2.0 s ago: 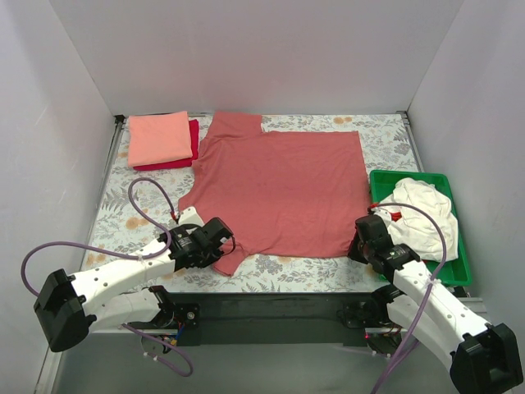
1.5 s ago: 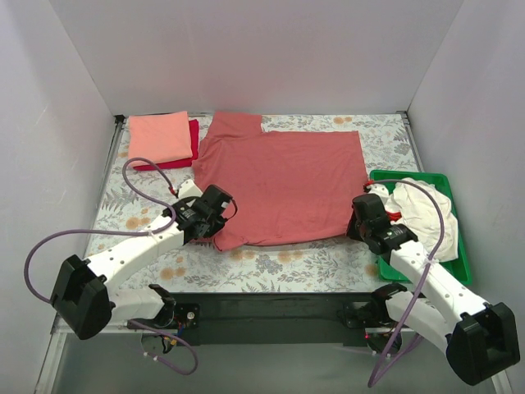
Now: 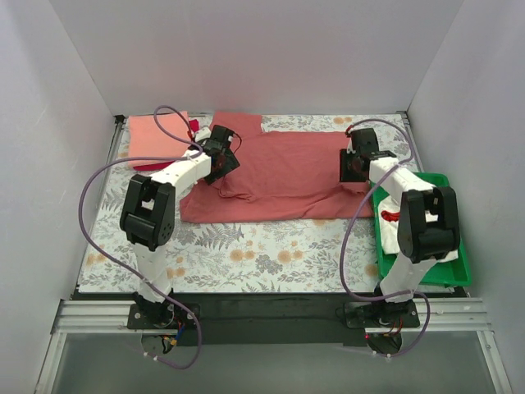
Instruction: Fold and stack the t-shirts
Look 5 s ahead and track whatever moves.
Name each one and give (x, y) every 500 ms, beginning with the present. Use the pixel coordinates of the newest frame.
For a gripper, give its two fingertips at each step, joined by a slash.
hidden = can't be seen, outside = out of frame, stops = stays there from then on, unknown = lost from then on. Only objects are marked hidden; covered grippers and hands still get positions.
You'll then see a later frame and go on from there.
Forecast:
dusty red t-shirt: (275, 172) (275, 172) (275, 172) (275, 172) (275, 172) (276, 170) (276, 170) (275, 173) (272, 190) (269, 206) (268, 209)
robot's left gripper: (214, 179)/(230, 169) (212, 188)/(230, 174) (219, 201)/(235, 188) (234, 191)/(235, 190) (239, 178)/(240, 177) (244, 168)/(254, 164) (232, 179)/(254, 171) (216, 197)/(238, 186) (203, 228)/(222, 211) (195, 259)/(212, 237) (203, 239)/(222, 219)
robot's right gripper: (341, 180)/(350, 180) (324, 184)/(348, 181) (319, 204)/(342, 203) (320, 204)/(343, 203) (321, 206)/(344, 204) (322, 206)/(345, 205) (322, 204)/(346, 202) (320, 201)/(344, 200) (321, 220)/(343, 219) (321, 243)/(343, 241) (321, 234)/(344, 232)

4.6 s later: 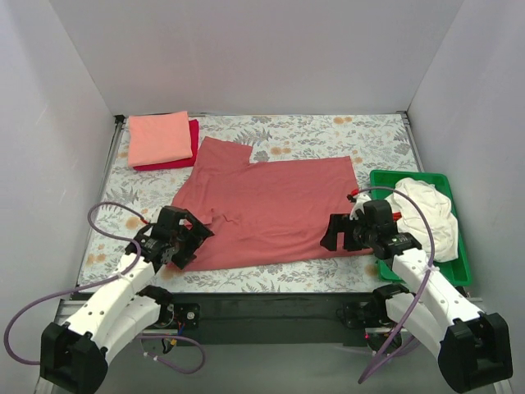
dusty red t-shirt: (268, 209) (268, 209) (268, 209) (268, 209) (268, 210) (268, 221) stops
robot's left gripper: (195, 256)/(212, 234) (202, 238)/(222, 218) (181, 210)/(197, 188) (188, 209)/(205, 187) (193, 231)/(211, 210) (192, 239)/(210, 217) (185, 230)/(203, 207) (195, 149)/(217, 133) (200, 152)/(223, 145) (203, 153)/(215, 149) (206, 155)/(207, 155)
robot's right gripper: (321, 242)/(343, 240) (321, 234)/(344, 232) (322, 232)/(345, 229) (320, 232)/(343, 229) (321, 232)/(344, 232) (327, 241)/(351, 247) (327, 234)/(350, 238) (329, 207)/(355, 208) (329, 220)/(354, 219) stops

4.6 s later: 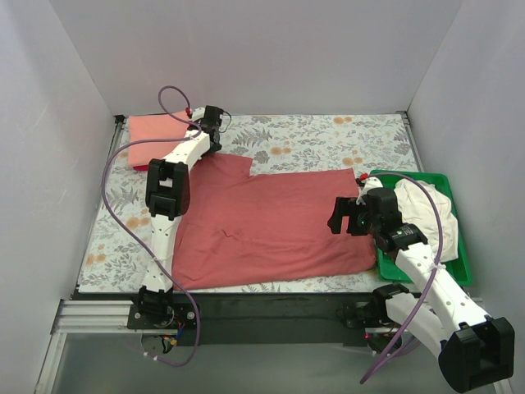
dusty red t-shirt: (267, 225) (267, 225) (267, 225) (267, 225) (267, 225) (267, 225) (267, 225) (267, 225) (268, 225) (269, 233) (269, 242)
robot's left gripper: (204, 155)/(211, 152) (206, 155)/(208, 154) (207, 164)/(209, 164) (208, 165)/(210, 165) (209, 166)/(210, 166) (209, 165)/(210, 165) (209, 165)/(210, 165) (208, 163)/(209, 162) (208, 169)/(209, 168) (206, 190)/(208, 189) (195, 213)/(196, 211)
robot's right gripper: (329, 222)/(354, 221) (331, 218)/(357, 219) (334, 167)/(359, 169) (335, 170)/(358, 170) (337, 173)/(357, 173) (330, 164)/(350, 165) (338, 168)/(349, 169) (345, 171)/(345, 171) (348, 180)/(348, 180) (353, 194)/(353, 194) (358, 202)/(358, 202)

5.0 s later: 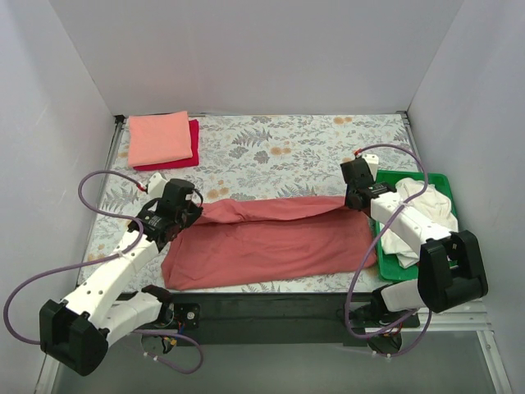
robot's left gripper: (196, 209)/(198, 208) (188, 221)/(190, 220) (188, 240)/(190, 239) (178, 253)/(196, 230) (195, 224)/(212, 201) (187, 234)/(199, 210) (185, 235)/(198, 211) (184, 235)/(197, 212) (184, 236)/(196, 212) (183, 239)/(195, 215) (187, 234)/(201, 210)
robot's right gripper: (358, 202)/(358, 202) (359, 202)/(359, 202) (361, 218)/(361, 218) (340, 216)/(363, 218) (260, 227)/(274, 213) (218, 232)/(229, 221) (213, 238)/(221, 229) (220, 239)/(222, 237) (233, 247)/(233, 247) (247, 266)/(254, 256) (281, 225)/(302, 218)

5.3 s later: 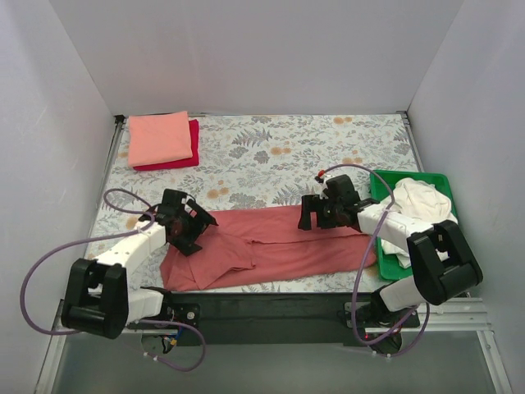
dusty red t-shirt: (268, 245) (275, 234) (278, 221) (277, 211) (274, 207) (274, 206) (274, 206) (274, 206) (274, 206) (272, 208) (271, 198)
robot's left gripper: (200, 247)/(217, 225) (244, 187)/(263, 170) (281, 154)/(297, 138) (267, 144)/(284, 128) (256, 127)/(279, 114) (248, 231)/(276, 224) (232, 288)/(252, 282) (243, 286)/(247, 285) (245, 287)/(246, 286) (241, 288)/(243, 287) (249, 256)/(250, 256)
robot's right gripper: (299, 226)/(321, 224) (298, 249)/(318, 243) (270, 278)/(284, 265) (271, 262)/(288, 250) (281, 243)/(303, 236) (302, 247)/(325, 245) (302, 268)/(324, 266) (305, 278)/(322, 278) (313, 283)/(314, 283) (307, 286)/(307, 286) (301, 255)/(301, 255)

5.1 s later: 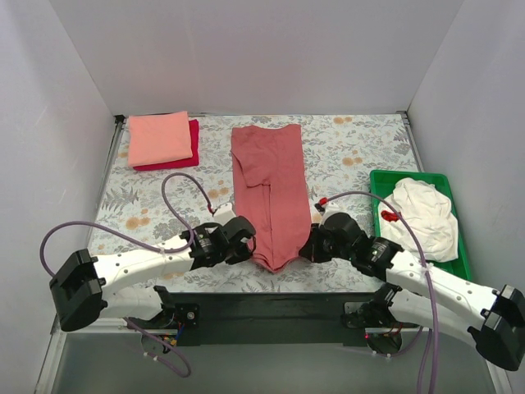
dusty red t-shirt: (271, 196) (271, 185) (270, 180) (270, 177) (270, 177) (270, 177) (270, 177) (270, 177) (270, 185) (270, 203) (270, 222)
robot's left gripper: (248, 253)/(250, 252) (243, 211)/(244, 210) (241, 189)/(243, 189) (238, 185)/(240, 184) (226, 184)/(248, 174) (226, 208)/(249, 195) (234, 227)/(242, 222) (237, 228)/(239, 227) (236, 230)/(237, 230) (235, 263)/(236, 263) (233, 278)/(234, 278)
robot's right gripper: (300, 251)/(300, 251) (298, 211)/(298, 211) (294, 190)/(294, 190) (293, 181)/(293, 181) (282, 175)/(303, 177) (294, 201)/(315, 203) (299, 219)/(317, 223) (303, 223)/(314, 226) (306, 224)/(306, 224) (310, 258)/(310, 258) (311, 277)/(311, 277)

